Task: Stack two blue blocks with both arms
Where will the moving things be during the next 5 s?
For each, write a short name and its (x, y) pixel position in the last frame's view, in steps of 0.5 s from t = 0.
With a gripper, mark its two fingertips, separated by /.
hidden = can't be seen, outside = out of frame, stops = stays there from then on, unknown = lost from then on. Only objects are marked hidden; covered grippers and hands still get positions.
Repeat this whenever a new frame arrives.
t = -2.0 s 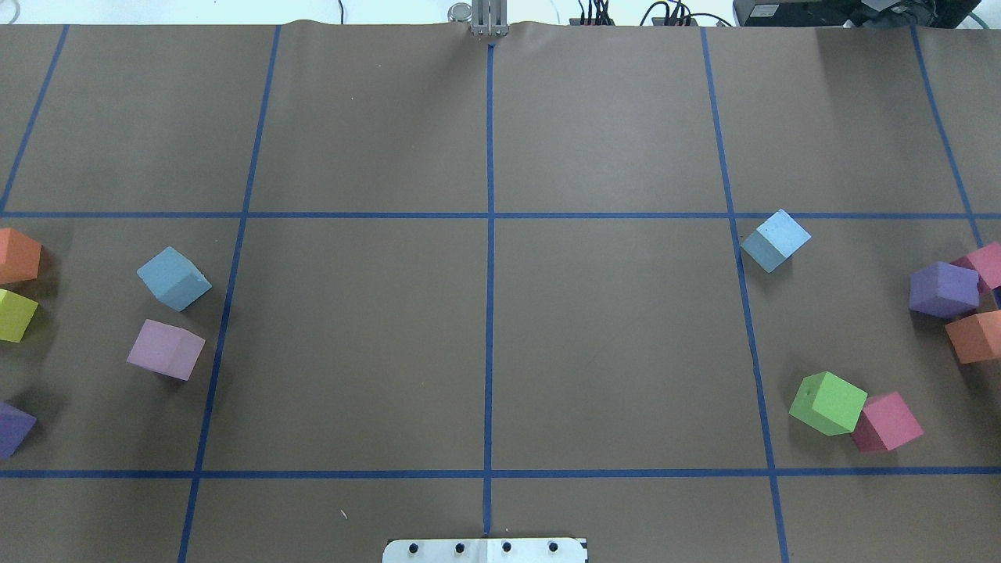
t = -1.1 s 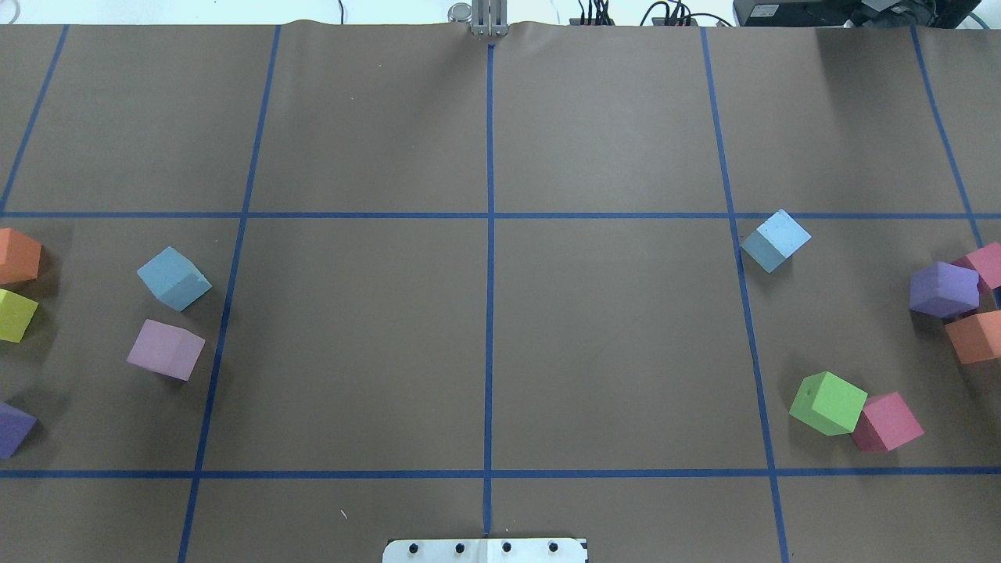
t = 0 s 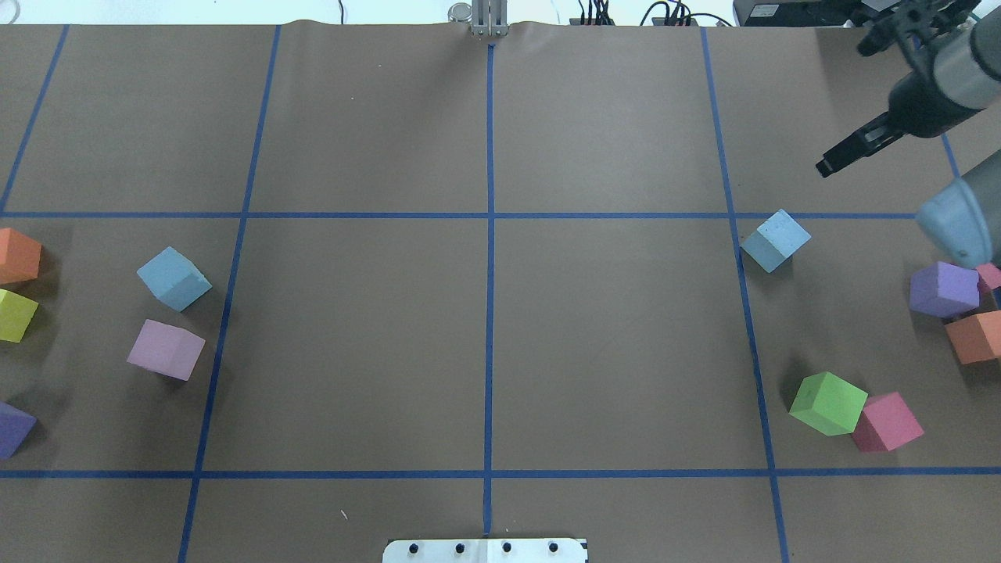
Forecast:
light blue block: (776, 241) (776, 241) (776, 241) (776, 241) (767, 233) (722, 228) (623, 228) (509, 272) (493, 310) stops
robot's right gripper: (824, 171)/(870, 144) (765, 216)/(806, 186) (757, 229)/(799, 201) (753, 247)/(793, 221) (761, 254)/(785, 237) (718, 226)/(746, 214) (612, 217)/(647, 215) (495, 269)/(531, 270) (475, 313)/(510, 312) (474, 321)/(511, 319) (460, 283)/(521, 280)

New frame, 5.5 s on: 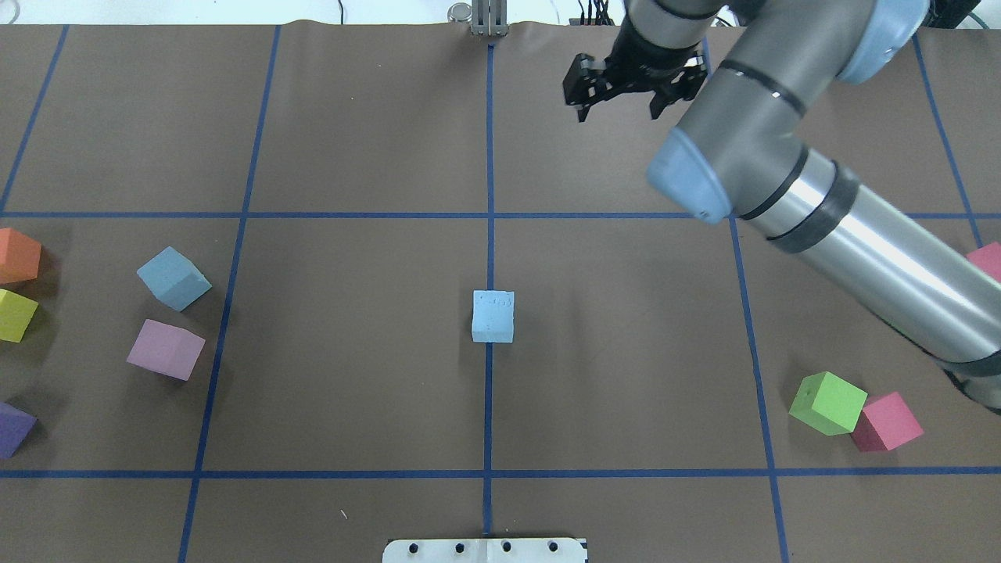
light blue block: (174, 278) (174, 278) (174, 278) (174, 278) (174, 278) (176, 279) (183, 276) (194, 265) stops
robot's left gripper: outside outside outside/(42, 135) (63, 233)/(125, 214) (111, 278)/(172, 256) (126, 298)/(185, 273) (144, 296)/(201, 272) (154, 291)/(210, 267) (155, 292)/(212, 268) (166, 274)/(221, 249) (165, 265)/(219, 240)
robot's right gripper: (580, 122)/(646, 119) (779, 69)/(839, 57) (951, 110)/outside outside outside stops

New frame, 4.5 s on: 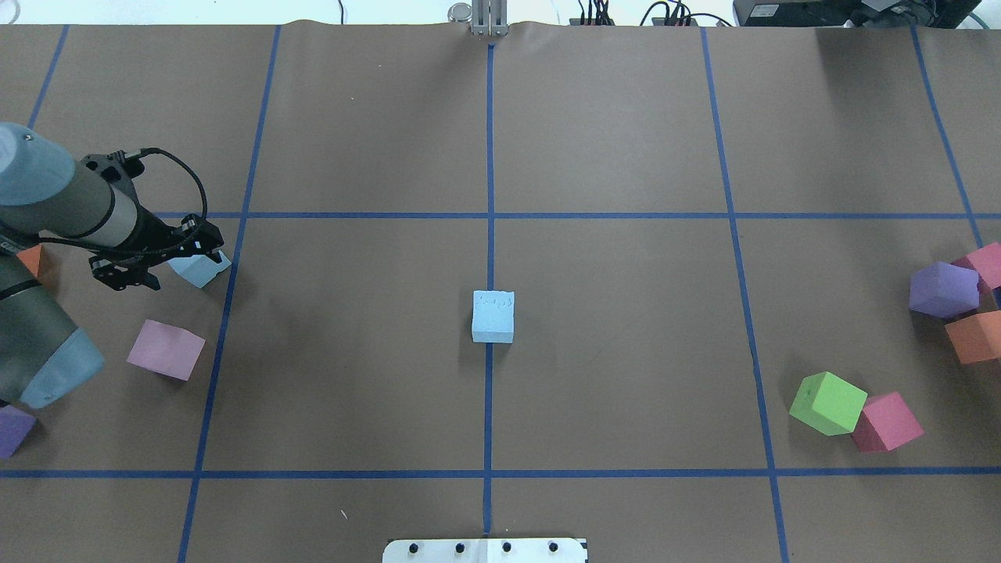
light blue block: (197, 260) (196, 258) (196, 258) (203, 257) (301, 203) (366, 201) (464, 238) (480, 276) (487, 297) (489, 305) (492, 312)
robot's left gripper: (164, 276)/(220, 252) (166, 264)/(220, 240) (165, 267)/(217, 244) (188, 259)/(223, 244) (274, 204)/(312, 193) (398, 202)/(438, 197) (444, 230)/(484, 230) (461, 270)/(501, 272) (465, 287)/(504, 290) (472, 305)/(510, 309) (468, 305)/(518, 312)

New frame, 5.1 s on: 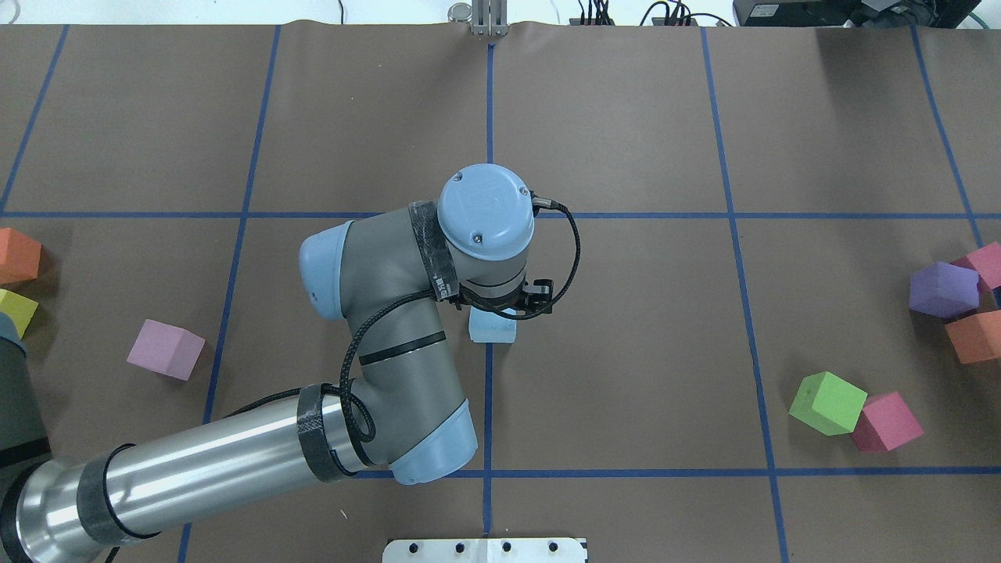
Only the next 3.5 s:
robot's left gripper: (465, 303)/(523, 310) (433, 248)/(500, 252) (230, 140)/(295, 155) outside/(40, 162) outside outside stops

